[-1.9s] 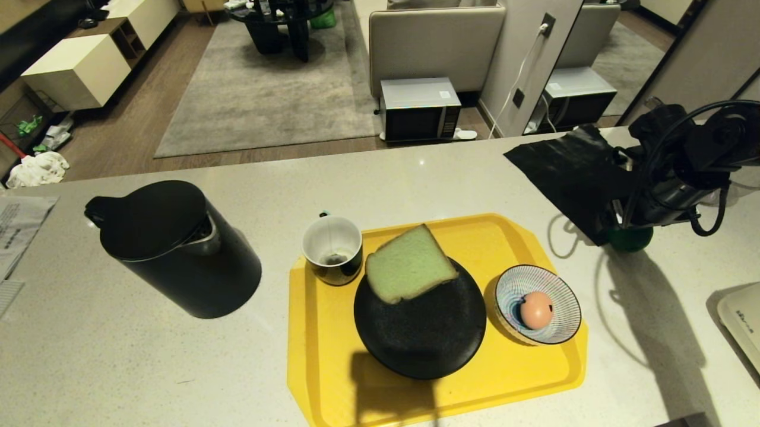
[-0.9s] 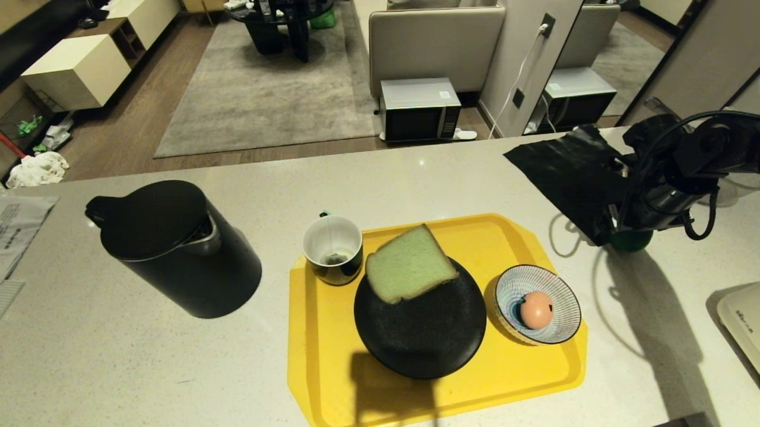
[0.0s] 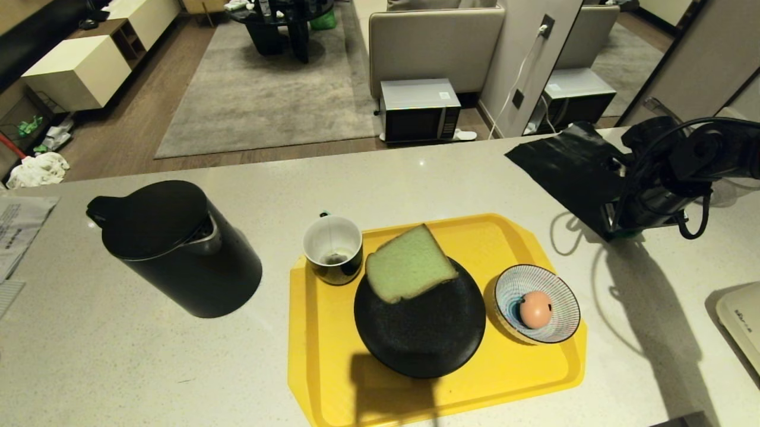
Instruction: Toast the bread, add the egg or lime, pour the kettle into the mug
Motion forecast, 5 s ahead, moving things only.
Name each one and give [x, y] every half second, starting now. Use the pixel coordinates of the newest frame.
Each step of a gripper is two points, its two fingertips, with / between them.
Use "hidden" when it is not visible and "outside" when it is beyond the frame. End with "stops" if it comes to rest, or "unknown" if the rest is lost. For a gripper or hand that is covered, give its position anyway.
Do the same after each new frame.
green lime: [625, 221] [635, 217] [653, 212] [684, 216] [723, 273] [737, 336] [739, 323] [737, 319] [734, 318] [732, 313] [730, 308]
robot's right gripper: [617, 233]/[655, 229] [630, 232]/[666, 228] [649, 229]/[688, 225] [682, 235]/[720, 226] [739, 311]/outside [756, 387]/outside [757, 372]/outside [754, 368]/outside [752, 368]/outside [751, 366]/outside [749, 358]/outside

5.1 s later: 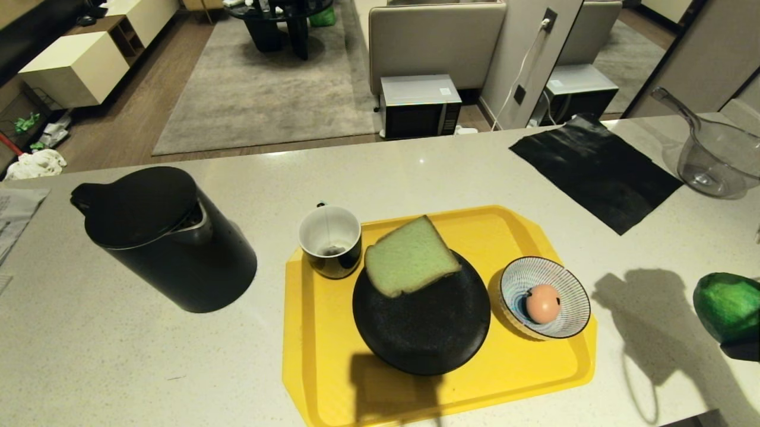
green lime: [729, 307] [725, 309] [724, 312] [677, 277] [603, 194] [546, 180] [510, 174] [502, 213] [486, 262] [449, 274] [423, 260]
black kettle: [170, 237] [171, 235] [192, 196] stops
robot's right gripper: [749, 357]/outside [747, 359]/outside [741, 362]/outside [685, 322]/[710, 291] [598, 228]/[628, 201] [543, 210]/[569, 183] [509, 202]/[533, 176] [516, 248]/[532, 217] [502, 305]/[514, 267] [463, 307]/[476, 270] [434, 289]/[449, 255]

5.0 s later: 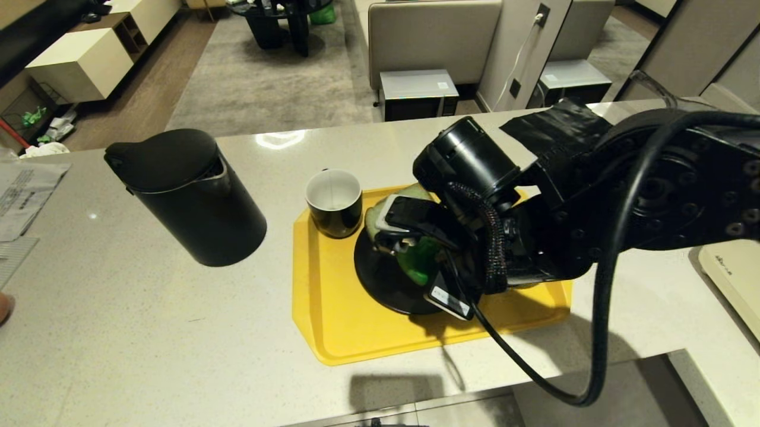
green lime: [423, 260] [410, 269] [411, 270] [416, 265] stops
robot's right gripper: [434, 289]/[449, 255] [425, 298]/[439, 266] [424, 296]/[438, 266] [423, 294]/[445, 251] [432, 281]/[462, 228] [485, 212]/[507, 186] [615, 110]/[617, 109] outside outside stops

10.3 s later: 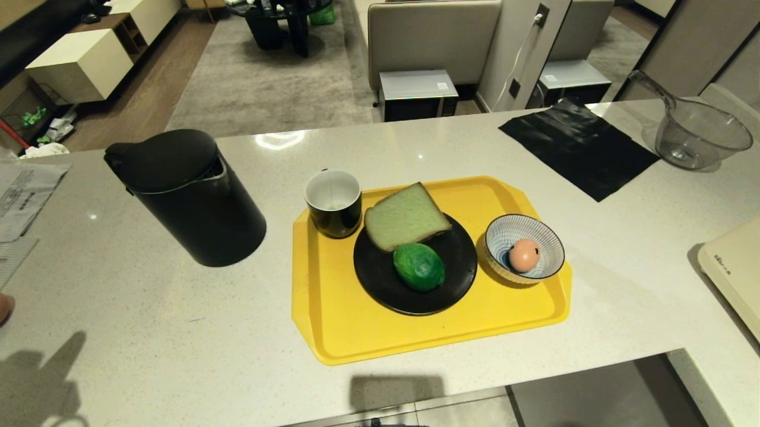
robot's left gripper: outside outside outside [1, 236]/[1, 236] [64, 207]/[65, 207] [64, 208]/[65, 208] [61, 209]/[62, 210] [55, 205]/[69, 215] [56, 190]/[84, 213] [67, 177]/[100, 205] [106, 164]/[136, 194]

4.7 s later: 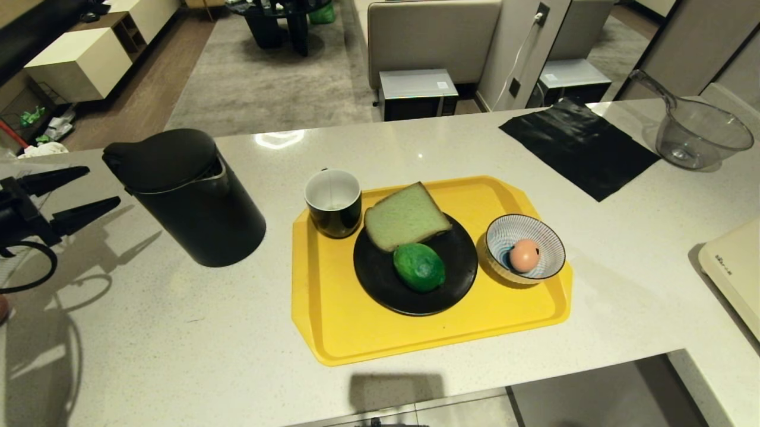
black kettle: [192, 196] [194, 195] [204, 193] [209, 192] [209, 192] [209, 192] [209, 192] [208, 191] [204, 187] [207, 186] [213, 188]
robot's left gripper: [78, 174]/[109, 203] [119, 163]/[147, 193] [138, 159]/[165, 188] [137, 150]/[165, 181] [128, 141]/[157, 174] [136, 147]/[164, 175] [145, 145]/[174, 171] [138, 139]/[172, 164] [123, 126]/[162, 144] [145, 122]/[182, 142] [153, 128]/[187, 149]

